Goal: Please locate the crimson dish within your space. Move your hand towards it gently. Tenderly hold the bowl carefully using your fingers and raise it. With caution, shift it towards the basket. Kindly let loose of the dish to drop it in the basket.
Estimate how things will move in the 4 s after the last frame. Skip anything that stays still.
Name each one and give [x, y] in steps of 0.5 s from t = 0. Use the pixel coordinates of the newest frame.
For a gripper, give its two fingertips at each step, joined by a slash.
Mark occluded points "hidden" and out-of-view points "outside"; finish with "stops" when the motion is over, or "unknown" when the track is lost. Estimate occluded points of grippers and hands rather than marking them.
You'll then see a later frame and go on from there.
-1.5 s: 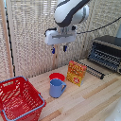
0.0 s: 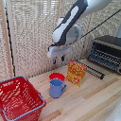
red bowl: [57, 78] [57, 78] [57, 78] [56, 79] [55, 76] [54, 71] [52, 62] [46, 55] [33, 59]
gripper: [63, 60]/[55, 63] [64, 70]/[57, 72] [65, 76]/[58, 79] [63, 80]/[61, 81] [62, 79]/[61, 79] [60, 71]/[60, 71] [59, 61]/[58, 62] [53, 53]/[52, 53] [42, 55]/[42, 55]

